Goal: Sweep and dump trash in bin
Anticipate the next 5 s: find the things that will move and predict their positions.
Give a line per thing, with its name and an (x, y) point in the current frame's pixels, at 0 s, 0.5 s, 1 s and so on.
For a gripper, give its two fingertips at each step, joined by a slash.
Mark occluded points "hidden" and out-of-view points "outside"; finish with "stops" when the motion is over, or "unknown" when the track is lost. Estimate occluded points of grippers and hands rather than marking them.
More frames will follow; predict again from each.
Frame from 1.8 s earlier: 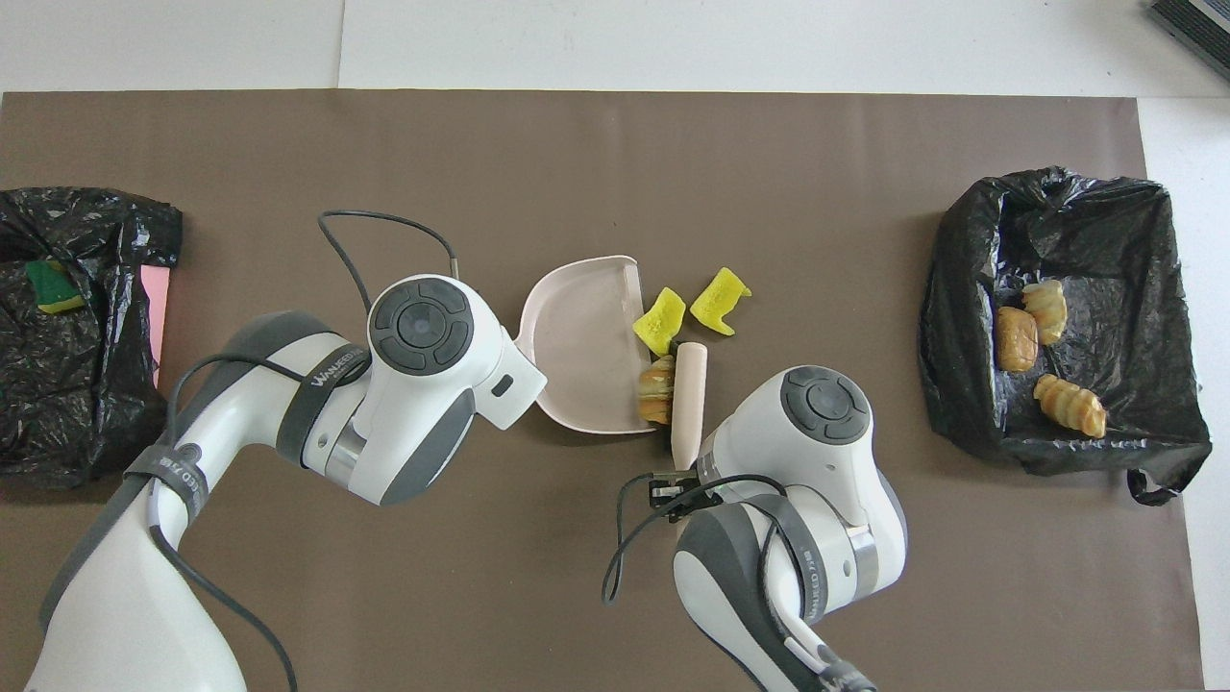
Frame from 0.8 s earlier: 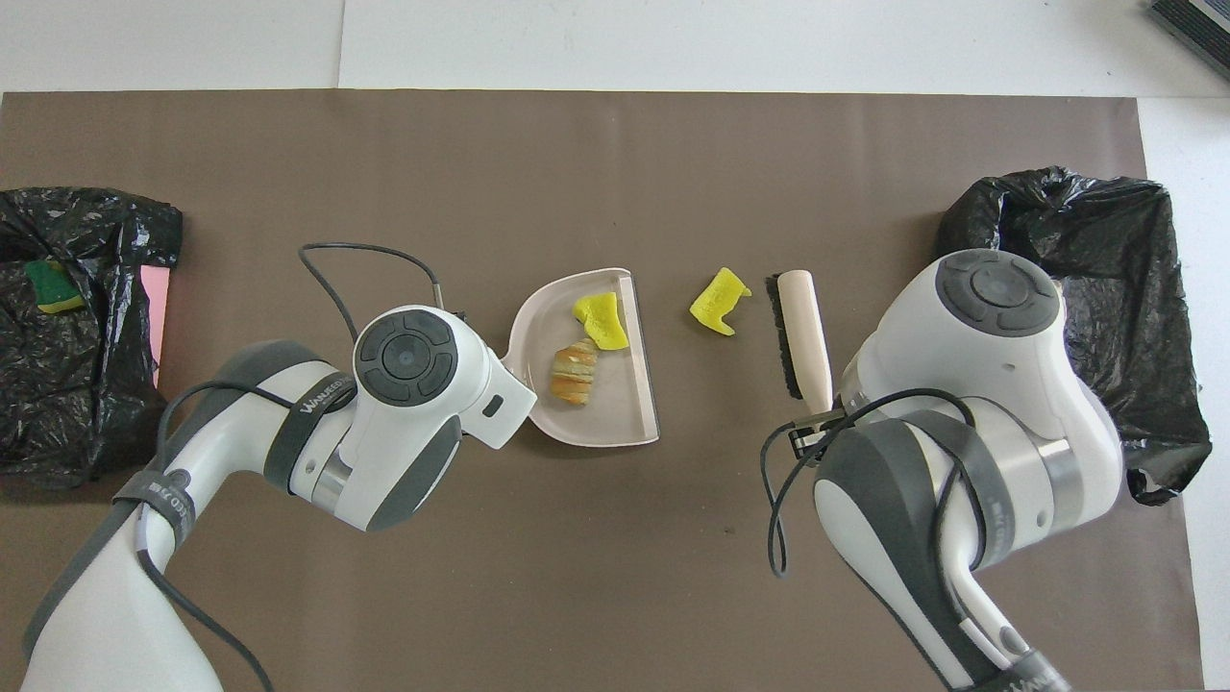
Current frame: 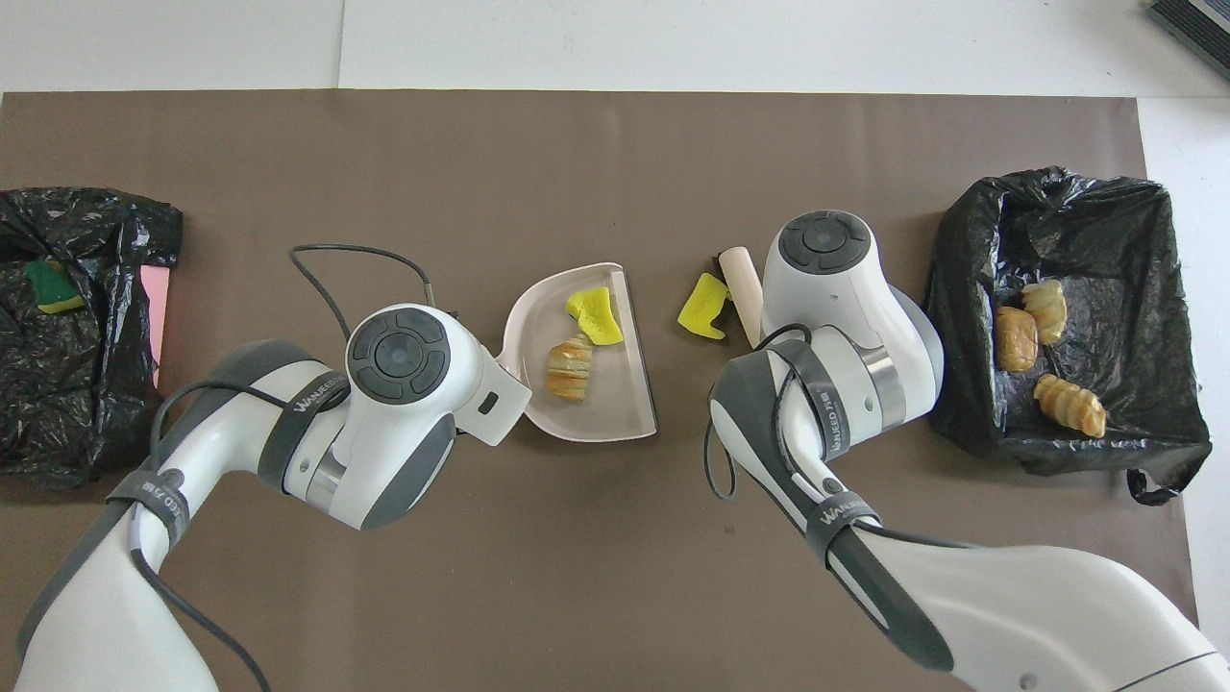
beige dustpan: (569, 358) (569, 358) (569, 358) (566, 355) (499, 323) (362, 302) (209, 295) (46, 293) (8, 383) (3, 423) (4, 415)
beige hand brush: (767, 354) (651, 392) (641, 391) (692, 411) (670, 514) (652, 579) (650, 590) stops
yellow sponge scrap: (596, 313) (569, 304) (563, 315) (562, 314) (497, 282) (360, 262) (198, 258) (44, 256) hidden hidden hidden
yellow sponge scrap: (703, 306) (599, 344) (588, 352) (591, 350) (528, 322) (392, 302) (235, 294) (53, 291) hidden hidden (13, 360)
small striped croissant: (569, 367) (557, 373) (548, 377) (546, 375) (480, 347) (344, 333) (193, 334) (30, 343) hidden hidden hidden
robot's left gripper: (467, 385)/(464, 362) (468, 384)/(464, 361) (467, 384)/(463, 361) (458, 377)/(454, 354) (395, 342)/(392, 319) (249, 339)/(245, 314) (28, 360)/(18, 333) outside outside outside outside
robot's right gripper: (799, 395)/(781, 402) (671, 452)/(653, 456) (671, 455)/(650, 454) (729, 537)/(704, 536) (670, 600)/(648, 599) (653, 652)/(632, 650) (659, 673)/(638, 671) (661, 679)/(640, 679) (673, 661)/(611, 661) (691, 555)/(613, 546) (764, 453)/(683, 445)

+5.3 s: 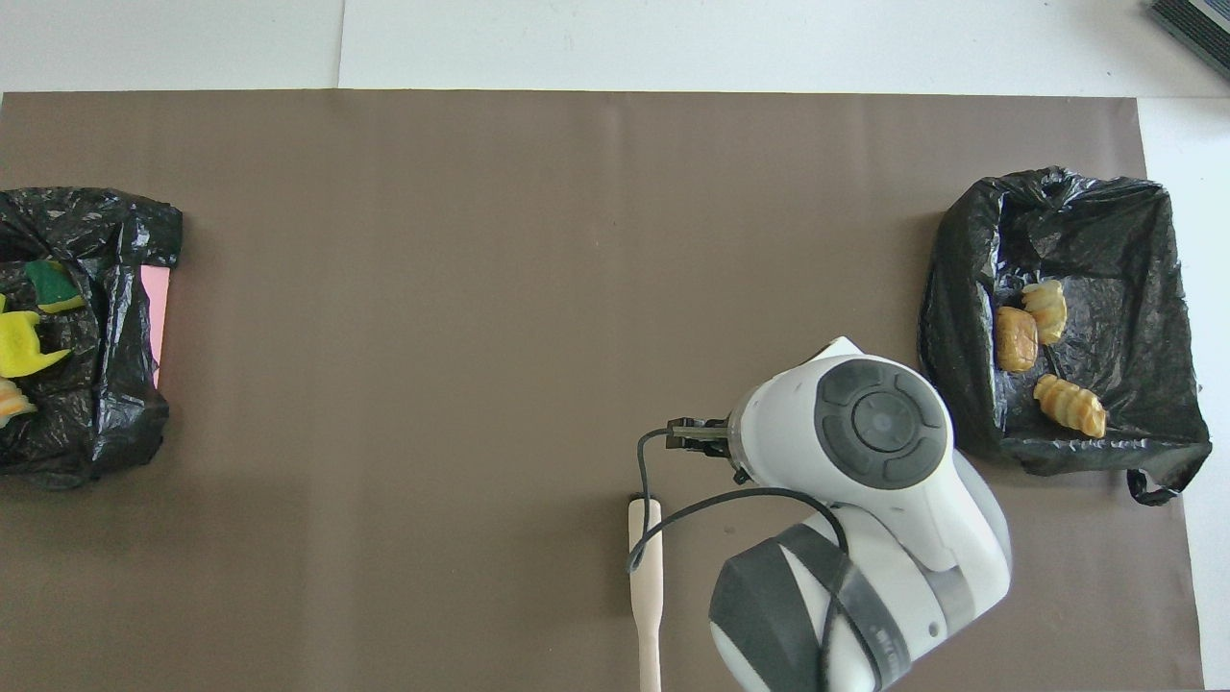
beige dustpan: hidden (19, 336) (143, 214) (339, 197) (469, 200) (547, 205) (610, 239) (629, 249) stops
robot's left gripper: outside outside (42, 308)/(19, 288) (285, 294)/(261, 282) (457, 311)/(432, 303) (530, 304)/(506, 298) (612, 325)/(589, 323) (629, 334)/(604, 332) (616, 289)/(542, 285) (444, 272)/(352, 262) (269, 311)/(160, 294)
robot's right gripper: (835, 410)/(752, 406) (1002, 364)/(908, 363) (1100, 356)/(998, 344) (1205, 354)/(1095, 340) (1170, 327)/(1059, 311) (1157, 326)/(1045, 311) (1208, 321)/(1099, 318) (1183, 320)/(1073, 321) (1171, 323)/(1061, 322) (1187, 318)/(1076, 316) (1189, 318)/(1079, 316)

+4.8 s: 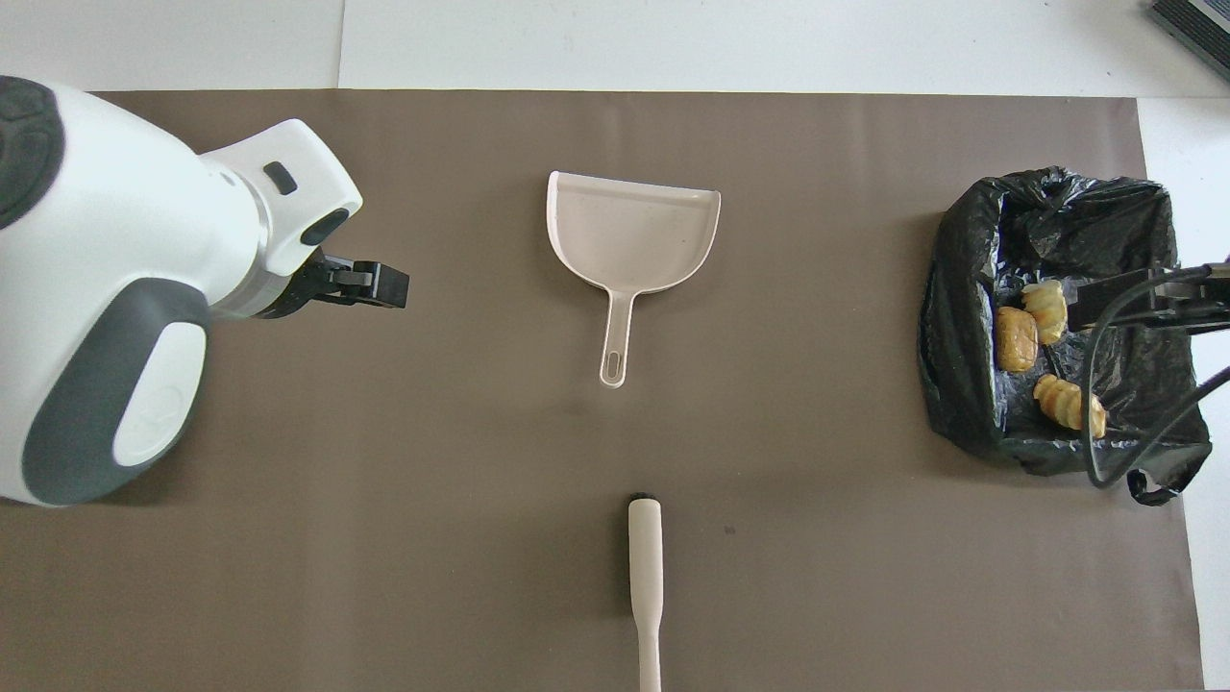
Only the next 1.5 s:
robot's left gripper: (348, 298)/(247, 285) (151, 329)/(36, 308) (75, 308)/outside (99, 313)/outside

